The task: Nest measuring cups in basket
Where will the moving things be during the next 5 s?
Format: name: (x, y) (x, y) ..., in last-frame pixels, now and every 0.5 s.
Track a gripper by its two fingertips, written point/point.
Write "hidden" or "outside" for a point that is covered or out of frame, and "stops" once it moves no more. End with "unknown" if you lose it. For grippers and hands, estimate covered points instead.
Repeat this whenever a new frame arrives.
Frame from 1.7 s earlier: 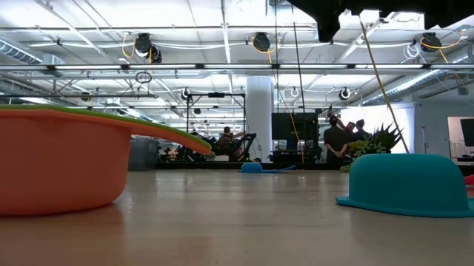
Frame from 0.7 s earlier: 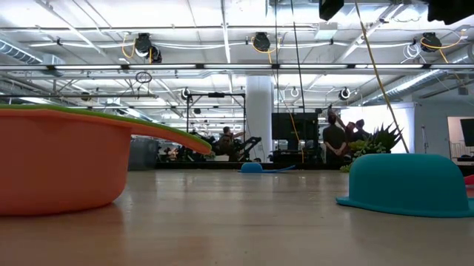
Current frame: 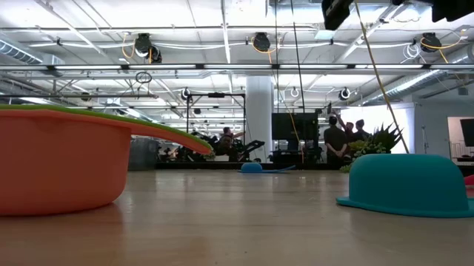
dark purple measuring cup: hidden hidden (327, 22) (363, 18) (409, 26) (392, 14) (382, 6) (384, 3) stops
robot's left gripper: outside outside outside outside outside outside/(273, 4) outside outside outside outside outside

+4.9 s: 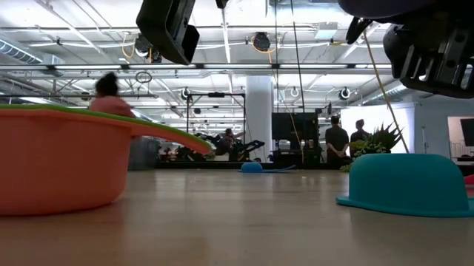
dark purple measuring cup: (387, 1) (386, 2) (385, 2) (380, 3) hidden hidden hidden hidden hidden (222, 0) (223, 0)
robot's right gripper: outside outside outside outside outside/(374, 5) outside/(296, 10) outside/(303, 20) outside outside outside outside

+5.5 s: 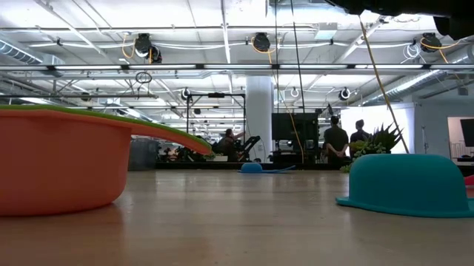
orange measuring cup: (65, 159) (65, 159) (65, 159) (65, 159) (73, 159) (96, 160) (115, 160) (126, 160) stops
green measuring cup: (71, 146) (71, 146) (71, 146) (71, 146) (78, 147) (101, 149) (120, 151) (130, 151) stops
dark purple measuring cup: hidden hidden hidden hidden hidden hidden hidden (238, 0) (194, 0) (151, 11) (164, 47)
robot's left gripper: outside outside outside outside (85, 133)/(84, 133) (76, 172)/(74, 172) (114, 171)/(114, 172) (111, 127)/(111, 127) outside outside outside
robot's right gripper: outside outside outside outside outside outside outside outside outside outside (203, 16)/(203, 16)

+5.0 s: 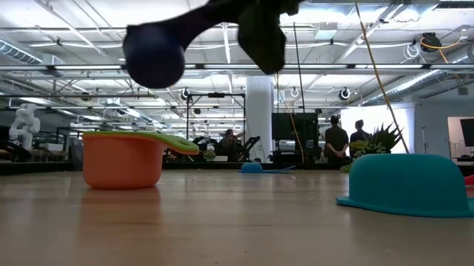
dark purple measuring cup: (164, 47) (144, 58) (150, 66) (144, 61) (142, 63) (130, 75) (130, 88) (134, 100) (135, 105) (136, 109) (134, 121)
robot's right gripper: (203, 16)/(203, 16) (182, 19)/(182, 19) (186, 34)/(186, 34) (186, 28)/(186, 28) (186, 29)/(186, 29) (180, 44)/(180, 44) (174, 55)/(174, 55) (178, 70)/(178, 70) (179, 76)/(180, 72) (178, 76)/(180, 68) (167, 88)/(173, 73)

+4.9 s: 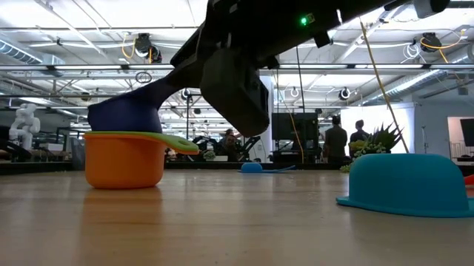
dark purple measuring cup: (134, 115) (133, 142) stops
robot's right gripper: (167, 82)/(172, 67) (158, 101)/(163, 85) (175, 82)/(183, 71) (198, 133)/(203, 131) (194, 134)/(198, 133) (186, 126)/(191, 126) (198, 139)/(202, 138) (192, 145)/(194, 145) (192, 137)/(194, 138) (230, 90)/(230, 92) (246, 67)/(244, 69)

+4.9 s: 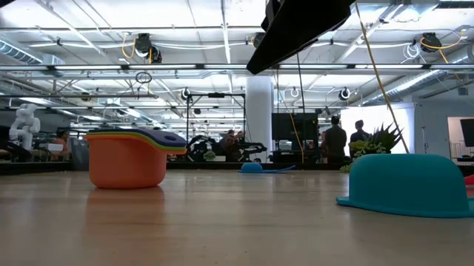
robot's right gripper: (245, 68)/(244, 70) (247, 69)/(246, 71) (247, 69)/(246, 71) (247, 69)/(246, 72) (247, 70)/(246, 72) (249, 76)/(247, 78) (242, 83)/(240, 85) (240, 82)/(239, 84) (240, 81)/(239, 83) (240, 81)/(238, 83) (216, 50)/(216, 51)

